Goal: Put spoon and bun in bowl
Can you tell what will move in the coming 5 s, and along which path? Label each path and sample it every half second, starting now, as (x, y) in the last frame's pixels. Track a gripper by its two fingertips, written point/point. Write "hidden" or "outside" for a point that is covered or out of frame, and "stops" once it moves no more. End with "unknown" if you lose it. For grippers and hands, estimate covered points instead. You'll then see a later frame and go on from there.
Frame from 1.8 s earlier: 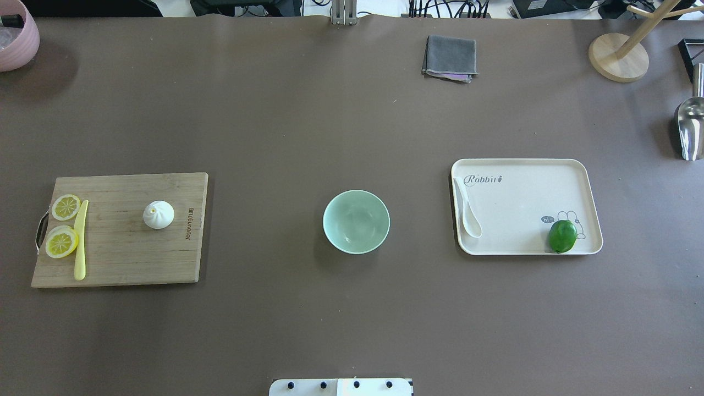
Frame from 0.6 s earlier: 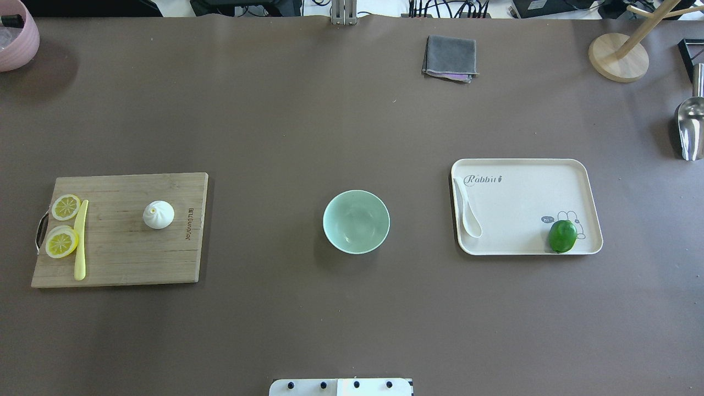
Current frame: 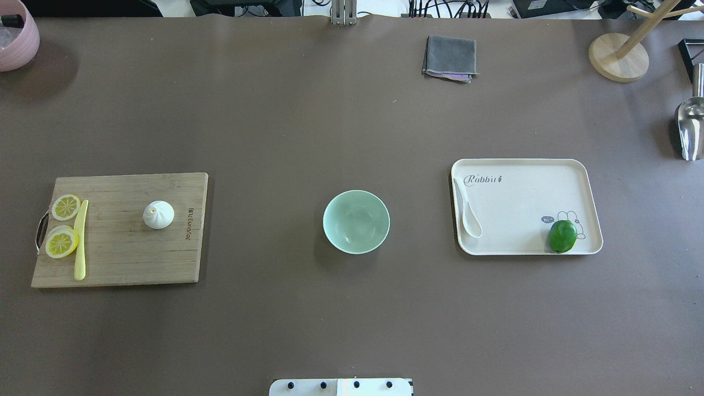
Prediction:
robot's left gripper: outside outside outside outside outside outside outside outside outside/(27, 91) (32, 105)/(67, 119) (61, 123)/(95, 137)
robot's right gripper: outside outside outside outside outside outside outside (635, 134)/(674, 123) (541, 149)/(576, 137) (487, 185)/(523, 175) (469, 189)/(504, 181)

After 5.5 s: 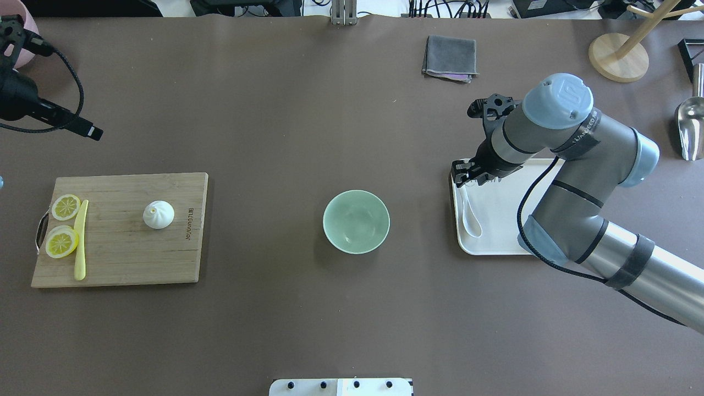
white ceramic spoon: (469, 210) (469, 210) (469, 210) (469, 210) (470, 211) (462, 202) (454, 190) (444, 179) (425, 177) (406, 174) (391, 174)
robot's left gripper: (66, 121)/(99, 135) (68, 119)/(101, 134) (69, 118)/(101, 133) (68, 118)/(101, 133) (68, 117)/(100, 133) (70, 115)/(102, 130) (83, 117)/(115, 133) (121, 156)/(152, 174) (131, 182)/(161, 203) (137, 199)/(166, 220) (143, 207)/(169, 227)
robot's right gripper: (458, 183)/(478, 181) (454, 191)/(475, 189) (454, 199)/(472, 197) (458, 200)/(472, 199) (461, 201)/(467, 200) (456, 193)/(463, 193) (455, 172)/(462, 173) (439, 158)/(446, 160) (419, 155)/(426, 157) (399, 152)/(406, 154) (387, 153)/(394, 155)

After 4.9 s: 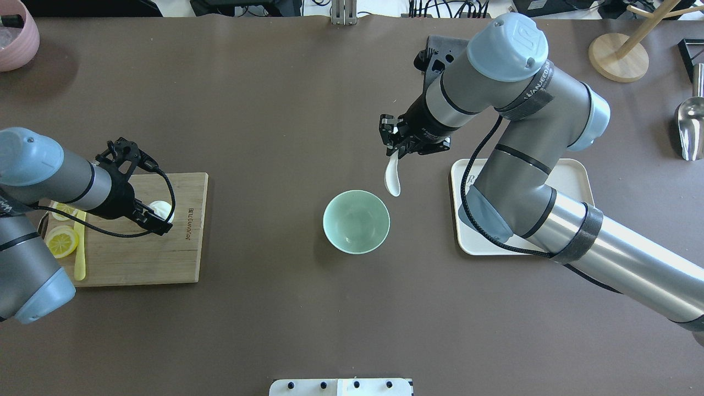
white ceramic spoon: (393, 173) (385, 179) (377, 187) (367, 201) (357, 216) stops
white steamed bun: (158, 215) (159, 207) (169, 193) (195, 170) (222, 146) (277, 164) (323, 187) (359, 206) (363, 220) (368, 231) (373, 229)
robot's left gripper: (141, 206)/(169, 227) (148, 211)/(167, 225) (158, 191)/(165, 196) (203, 155)/(211, 159) (222, 147)/(228, 149) (273, 166)/(280, 167) (335, 197)/(341, 198) (353, 211)/(360, 213) (341, 208)/(376, 217) (321, 196)/(361, 206) (202, 124)/(242, 138)
robot's right gripper: (389, 152)/(396, 154) (382, 158)/(389, 160) (369, 166)/(376, 168) (348, 185)/(356, 186) (351, 198)/(359, 200) (352, 174)/(393, 183) (415, 138)/(457, 146) (447, 126)/(489, 132) (491, 117)/(532, 121) (541, 120)/(580, 119) (642, 121)/(681, 116)

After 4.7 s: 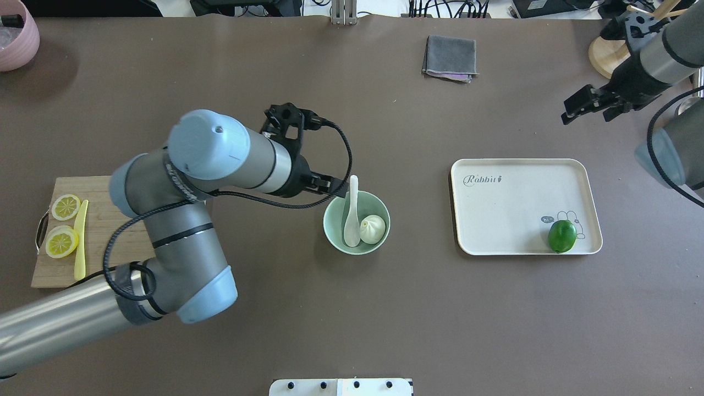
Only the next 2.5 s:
robot's left gripper: (283, 170)/(323, 180) (146, 101)/(186, 114) (30, 82)/(74, 91) outside outside outside
robot's right gripper: (579, 121)/(617, 117) (676, 127)/outside outside outside outside outside

